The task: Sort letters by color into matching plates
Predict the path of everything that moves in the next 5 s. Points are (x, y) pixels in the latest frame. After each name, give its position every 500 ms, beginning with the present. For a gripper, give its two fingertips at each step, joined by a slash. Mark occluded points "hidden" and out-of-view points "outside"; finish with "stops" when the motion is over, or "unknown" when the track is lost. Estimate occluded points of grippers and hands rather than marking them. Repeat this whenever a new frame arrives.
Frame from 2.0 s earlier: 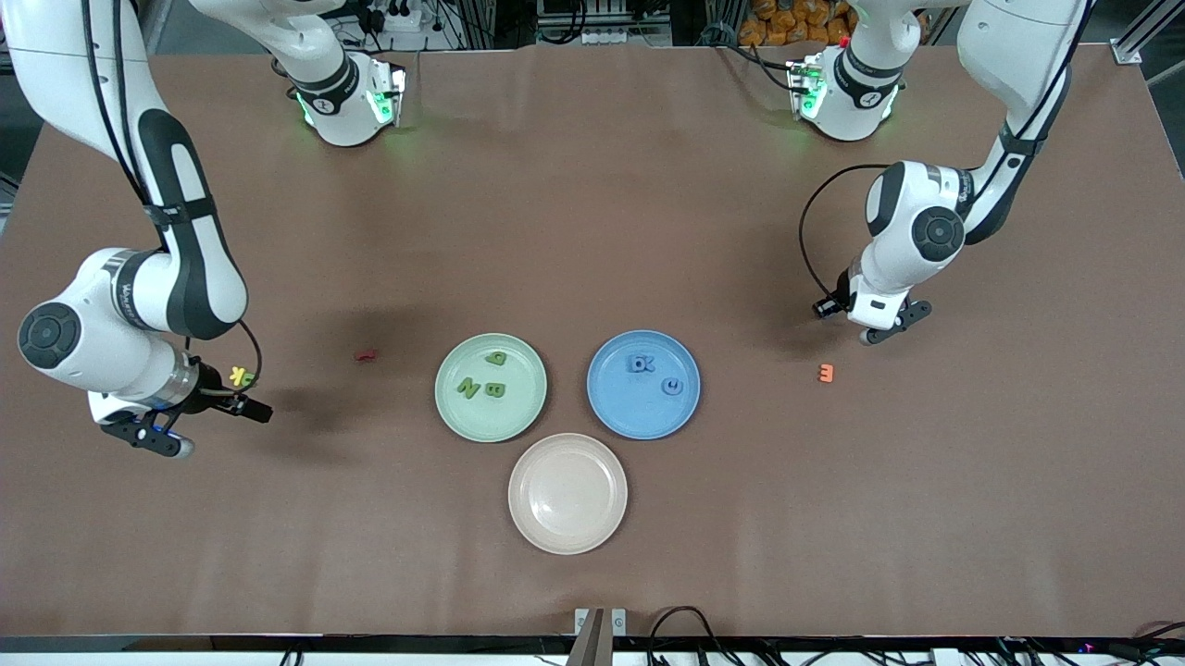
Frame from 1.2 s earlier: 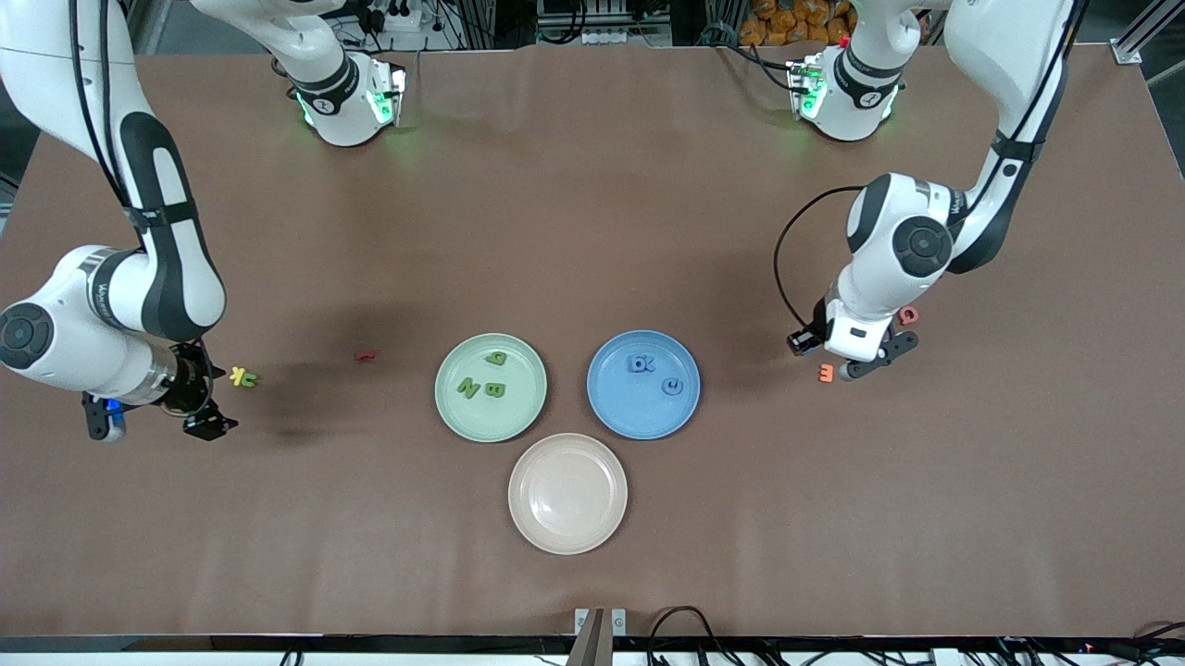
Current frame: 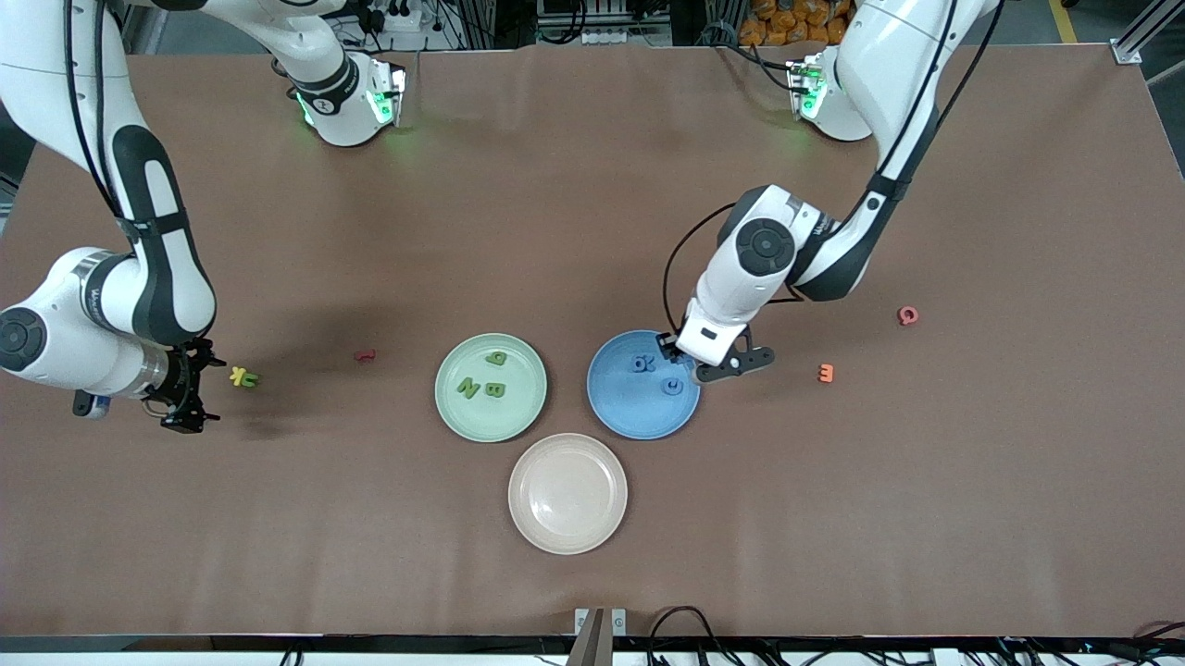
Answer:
robot's left gripper: (672, 358)/(692, 352) (641, 371)/(661, 366) (626, 376)/(660, 369) (679, 395)/(723, 379) (740, 384)/(788, 370) (771, 331)/(820, 320) (796, 287)/(845, 277) (850, 300)/(903, 295) (918, 325)/(979, 318) (991, 303)/(1059, 292) (1003, 263)/(1076, 256)
robot's right gripper: (221, 367)/(215, 416) (225, 370)/(215, 419) (233, 367)/(221, 414) (238, 365)/(227, 411) (247, 362)/(237, 407) (251, 360)/(241, 405) (252, 359)/(242, 404) (253, 366)/(245, 403) (252, 373)/(246, 399) stops

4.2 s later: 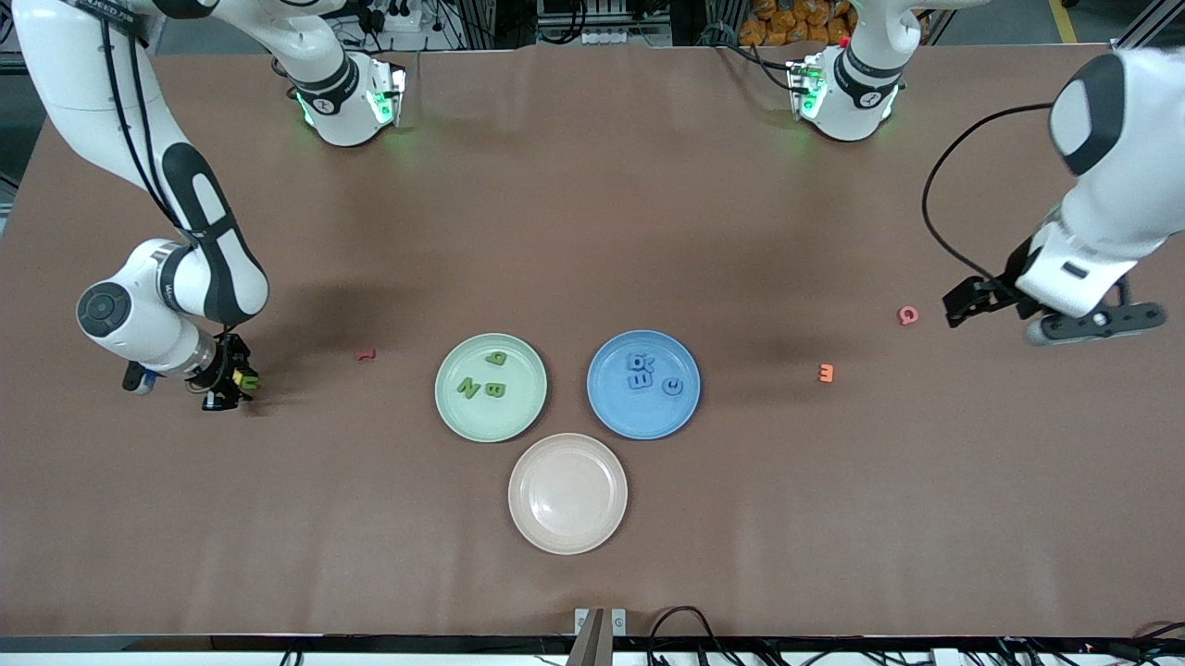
robot's left gripper: (952, 322)/(1016, 314) (1001, 288)/(1070, 277) (1012, 252)/(1087, 247) (1014, 246)/(1089, 241) (1020, 245)/(1097, 241) (1019, 247)/(1095, 243) (1015, 252)/(1092, 248) stops
robot's right gripper: (252, 375)/(246, 398) (250, 381)/(247, 394) (251, 381)/(250, 394) (256, 375)/(259, 386) (245, 370)/(254, 378) (262, 384)/(274, 390) (301, 393)/(314, 397) (352, 391)/(366, 393) (398, 384)/(412, 384) (439, 380)/(453, 379) (467, 376)/(481, 374)

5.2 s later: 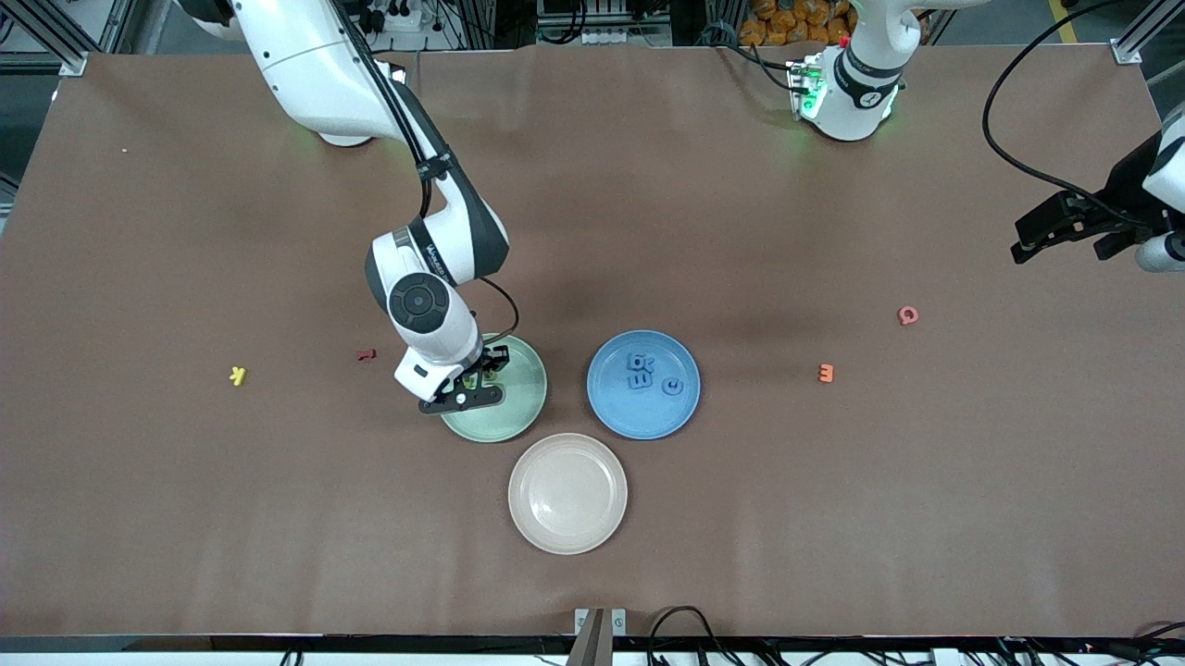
robot's right gripper: (469, 375)/(487, 372) (429, 386)/(479, 381) (332, 417)/(385, 421) (231, 435)/(285, 444) (170, 435)/(224, 448) (110, 400)/(166, 415) (73, 341)/(133, 357) (38, 268)/(103, 281) (71, 230)/(135, 248) (60, 246)/(131, 263) (54, 251)/(126, 268)

